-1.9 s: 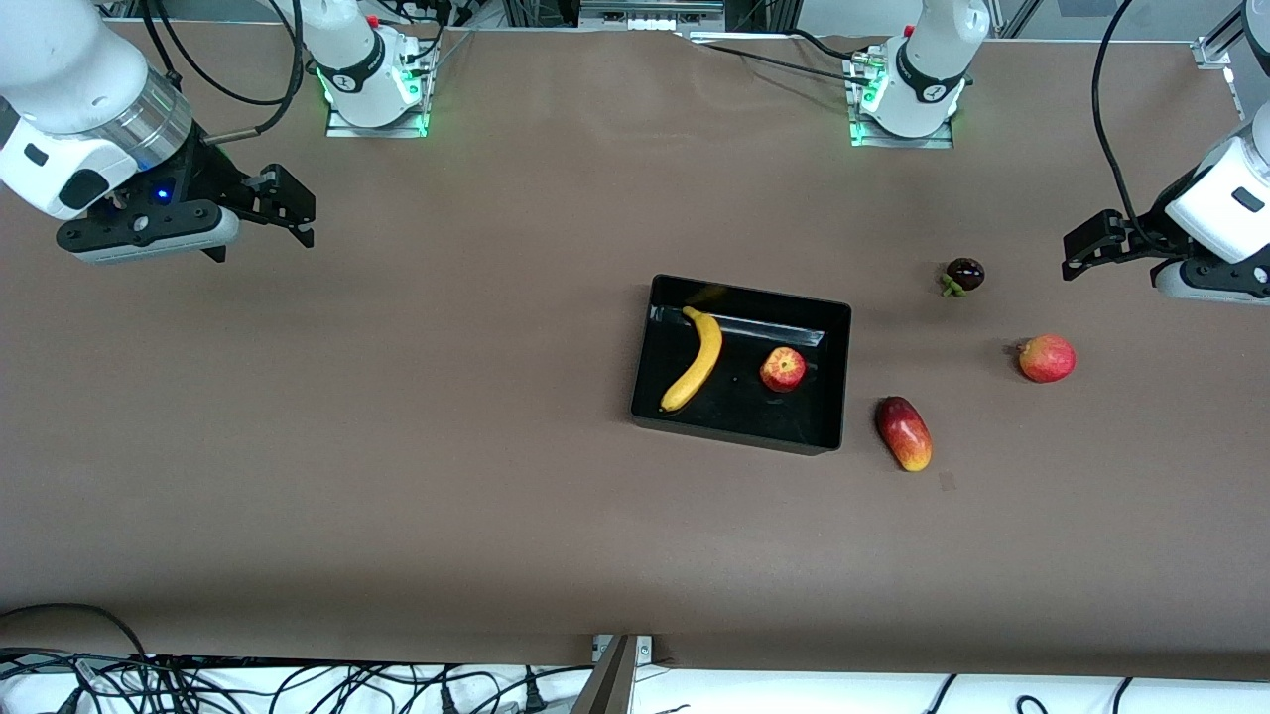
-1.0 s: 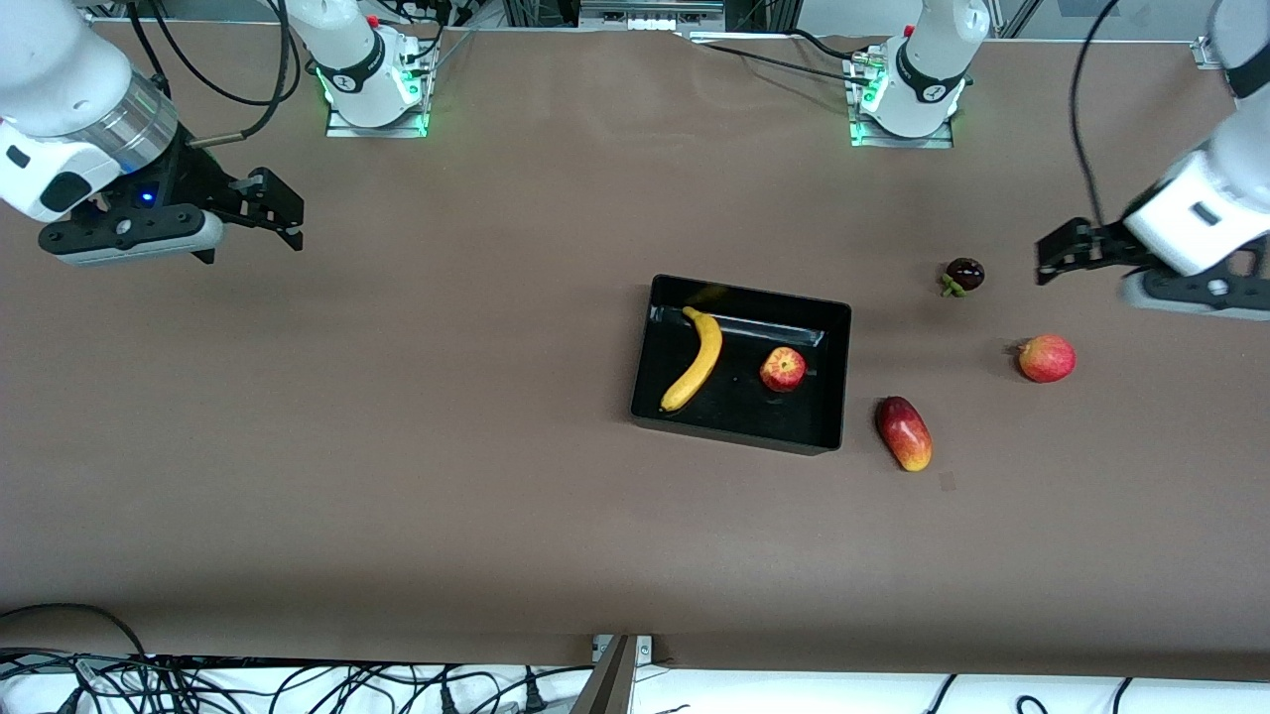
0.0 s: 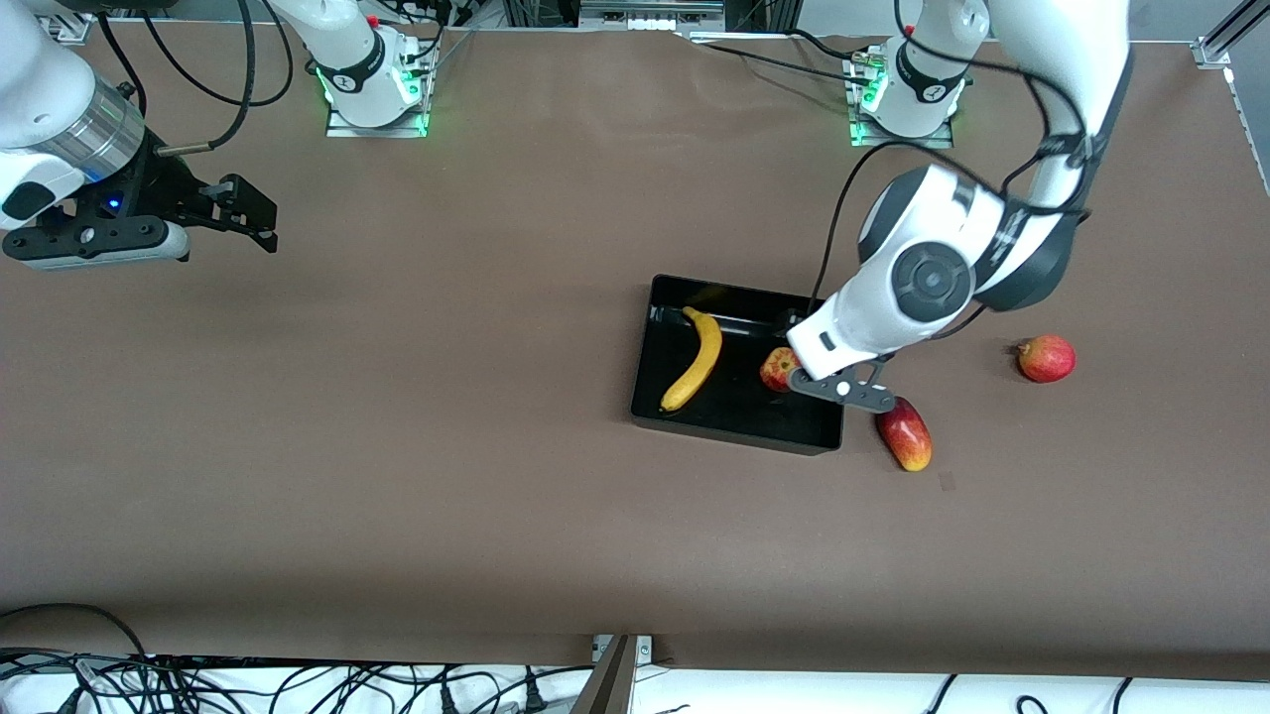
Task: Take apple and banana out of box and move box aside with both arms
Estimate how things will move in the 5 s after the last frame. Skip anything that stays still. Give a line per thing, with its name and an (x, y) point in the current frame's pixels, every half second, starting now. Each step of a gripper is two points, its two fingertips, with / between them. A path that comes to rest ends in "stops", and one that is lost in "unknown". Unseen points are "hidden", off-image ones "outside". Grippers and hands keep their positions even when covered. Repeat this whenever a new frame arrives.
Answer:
small red-yellow apple: (784, 369) hidden hidden (808, 361) hidden hidden hidden hidden (911, 343) stops
robot's left gripper: (787, 339)/(846, 354) (761, 348)/(813, 367) (761, 359)/(809, 380) (763, 359)/(796, 374) (857, 331)/(898, 346) (926, 335)/(962, 352) (893, 332)/(926, 350) (894, 328)/(945, 355) (775, 312)/(834, 329) (702, 339)/(754, 351) (685, 339)/(733, 352)

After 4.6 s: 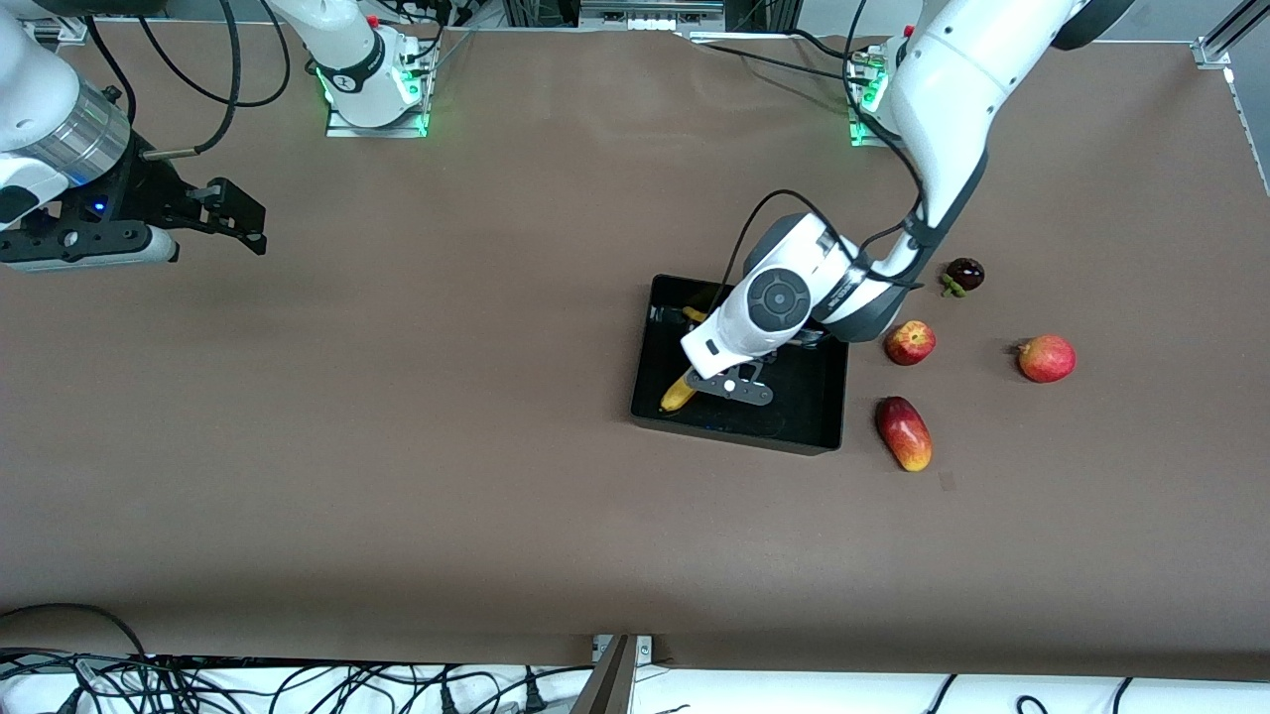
yellow banana: (698, 359) (702, 360) (705, 362) (711, 364) (769, 378) (912, 413) (995, 432) (978, 428) stops
robot's left gripper: (695, 342)/(745, 355) (687, 341)/(736, 354) (701, 347)/(726, 355) (711, 352)/(732, 358) (750, 350)/(774, 354) (936, 399)/(962, 401) (998, 421)/(1021, 424) (975, 415)/(1011, 419) (1009, 431)/(1072, 440) (1061, 387)/(1138, 399) (1089, 366)/(1175, 382)
robot's right gripper: (179, 255)/(259, 249) (179, 255)/(259, 249) (179, 255)/(259, 249) (179, 255)/(259, 249) (180, 255)/(259, 249) (190, 259)/(270, 251) (249, 271)/(325, 258) (420, 306)/(483, 286) (576, 326)/(633, 320) (623, 335)/(673, 334) (633, 351)/(644, 351)

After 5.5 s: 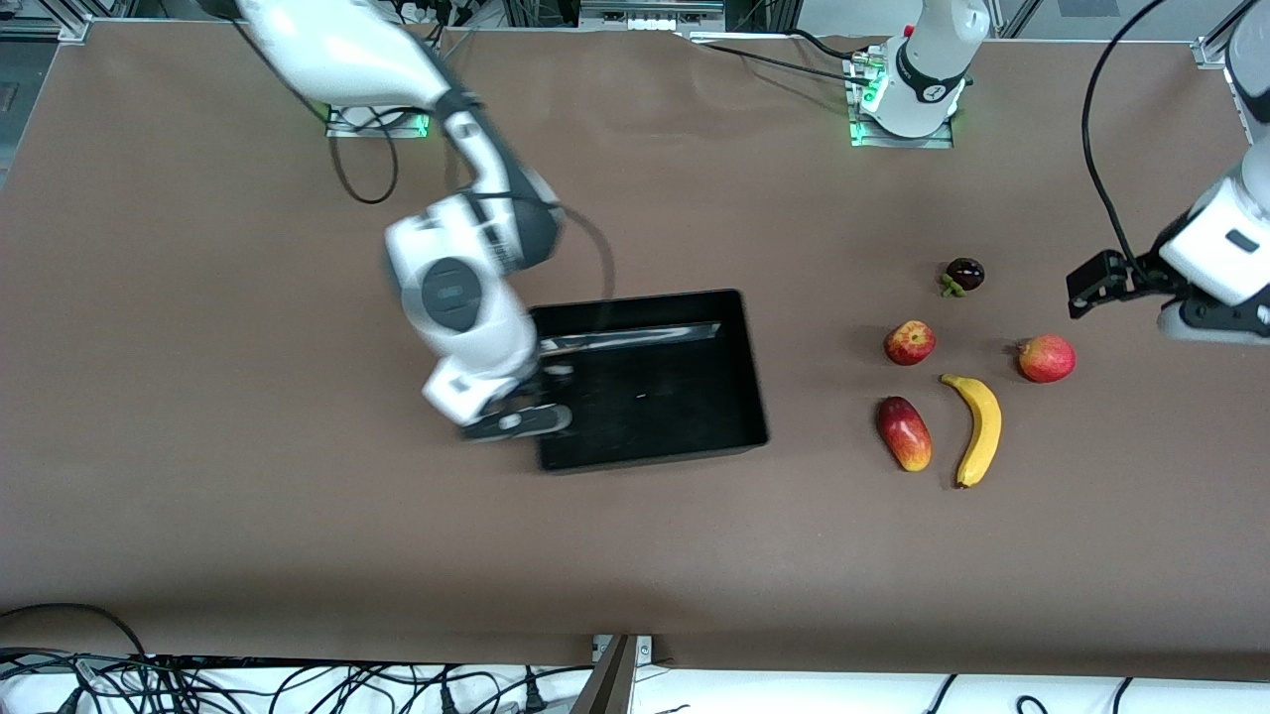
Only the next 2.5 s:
black rectangular box: (647, 381) (500, 409) (453, 393) (419, 377) (407, 357) (407, 357)
robot's left gripper: (1075, 312)/(1160, 316) (1066, 292)/(1145, 294) (1065, 276)/(1145, 278) (1062, 257)/(1142, 260) stops
robot's right gripper: (535, 394)/(538, 393) (391, 420)/(394, 420) (336, 418)/(339, 417) (320, 397)/(323, 397) (309, 372)/(312, 371) (281, 382)/(312, 378)

